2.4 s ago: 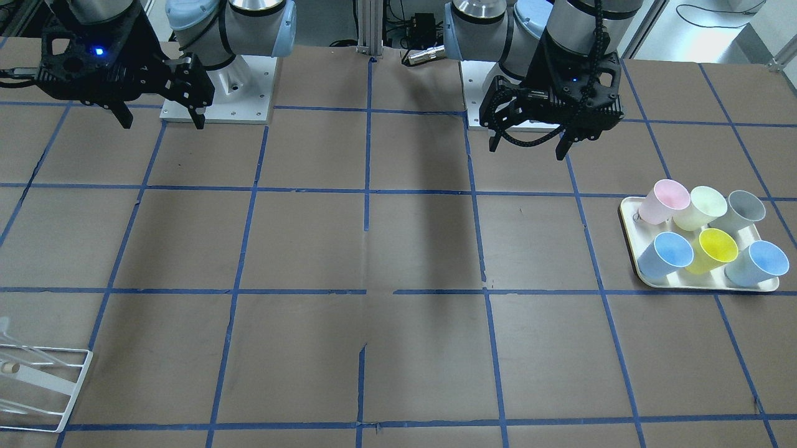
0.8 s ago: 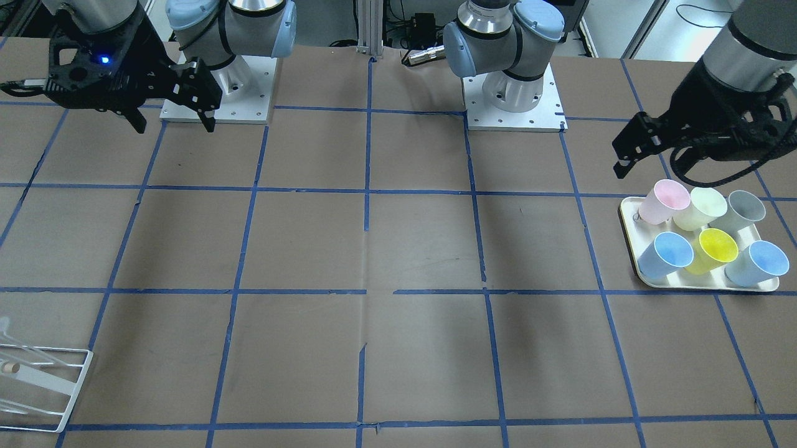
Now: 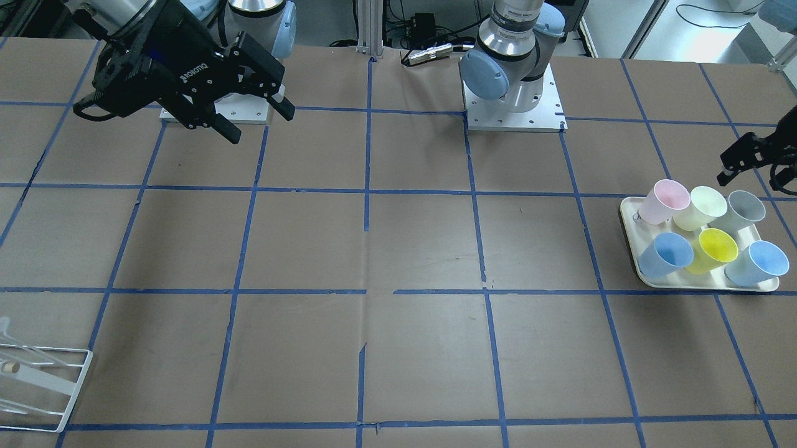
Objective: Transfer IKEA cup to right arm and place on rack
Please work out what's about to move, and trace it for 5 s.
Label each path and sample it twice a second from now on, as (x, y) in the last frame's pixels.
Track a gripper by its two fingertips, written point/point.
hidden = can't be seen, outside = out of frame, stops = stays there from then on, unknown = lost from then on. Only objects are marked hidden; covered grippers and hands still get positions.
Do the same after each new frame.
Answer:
light grey plastic cup: (740, 212) (740, 212) (740, 212) (740, 212) (744, 211) (755, 209) (747, 191) (731, 167) (692, 155) (627, 155) (541, 160)
robot's left gripper: (770, 187)/(721, 183) (792, 200)/(747, 196) (790, 207)/(749, 203) (771, 218)/(734, 213) (760, 222)/(739, 219) (764, 219)/(762, 218) (796, 198)/(794, 198) (776, 179)/(774, 178) (692, 167)/(692, 166) (616, 170)/(617, 169) (538, 176)/(538, 174)
robot's right gripper: (291, 117)/(243, 139) (308, 122)/(268, 149) (334, 107)/(307, 143) (341, 118)/(322, 155) (343, 112)/(333, 149) (343, 90)/(341, 132) (339, 73)/(345, 120) (338, 75)/(345, 119) (332, 89)/(340, 128) (325, 113)/(335, 145) (325, 127)/(335, 155)

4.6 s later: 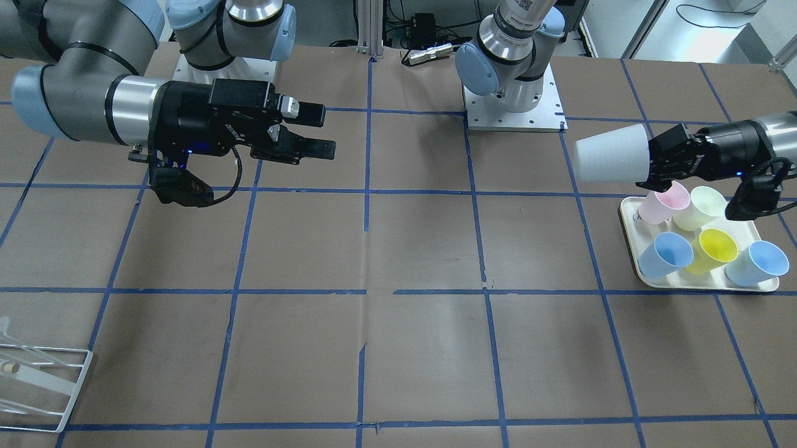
light grey plastic cup: (613, 156) (520, 161) (452, 153) (405, 145) (377, 137) (370, 136) (370, 135) (370, 133) (366, 135) (343, 155) (319, 176)
robot's left gripper: (600, 172)/(601, 170) (515, 176)/(516, 175) (431, 171)/(431, 169) (392, 159)/(392, 158) (368, 152)/(369, 151) (367, 152)/(367, 150) (367, 151)/(367, 150) (367, 150)/(367, 148) (374, 158)/(376, 130) (414, 146)/(417, 114) (465, 142)/(443, 117)
robot's right gripper: (325, 119)/(335, 149) (326, 127)/(335, 156) (329, 123)/(337, 156) (334, 113)/(345, 144) (342, 103)/(352, 134) (346, 106)/(355, 132) (348, 106)/(356, 129) (349, 107)/(357, 127) (346, 105)/(355, 124) (334, 108)/(345, 126) (307, 122)/(321, 139)

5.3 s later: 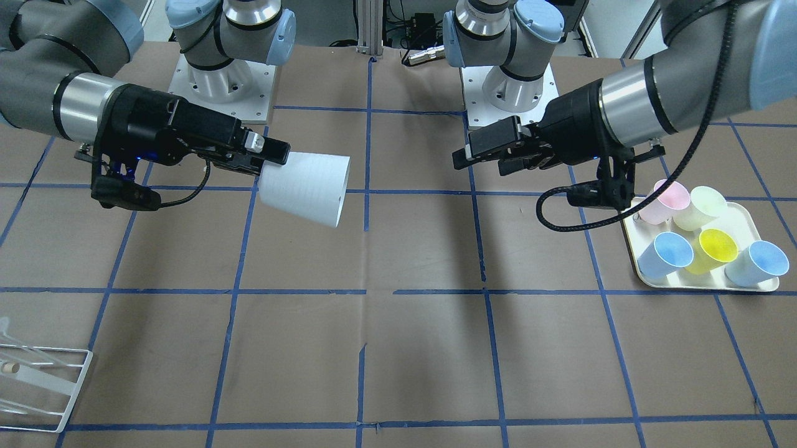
light grey plastic cup: (305, 188) (252, 214) (198, 240) (142, 261) (82, 275) (22, 290) (14, 303) (8, 316) (15, 322) (27, 336) (22, 346)
robot's left gripper: (496, 168)/(455, 162) (527, 189)/(472, 195) (553, 186)/(494, 192) (568, 184)/(510, 189) (570, 180)/(513, 184) stops
robot's right gripper: (289, 156)/(297, 169) (263, 208)/(256, 212) (215, 233)/(196, 229) (151, 228)/(119, 226) (78, 244)/(37, 245) (28, 258)/outside (12, 272)/outside (7, 287)/outside (13, 295)/outside (17, 307)/outside (15, 312)/(2, 313)

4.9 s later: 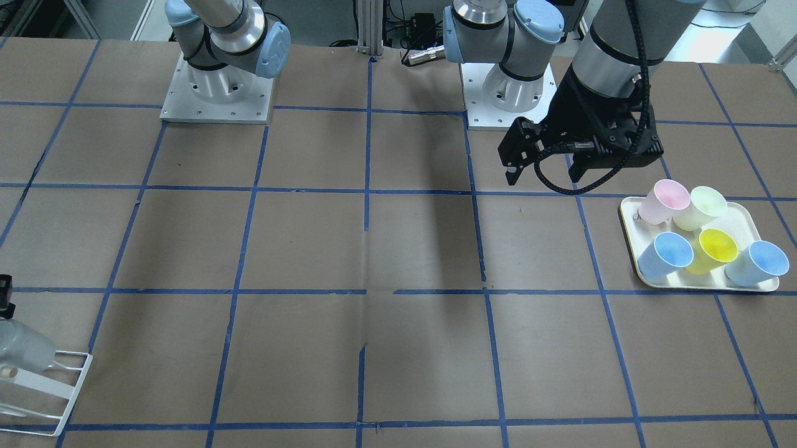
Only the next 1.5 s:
robot's right gripper: (13, 312)/(5, 313) (18, 299)/outside (42, 244)/outside (159, 207)/(94, 208)

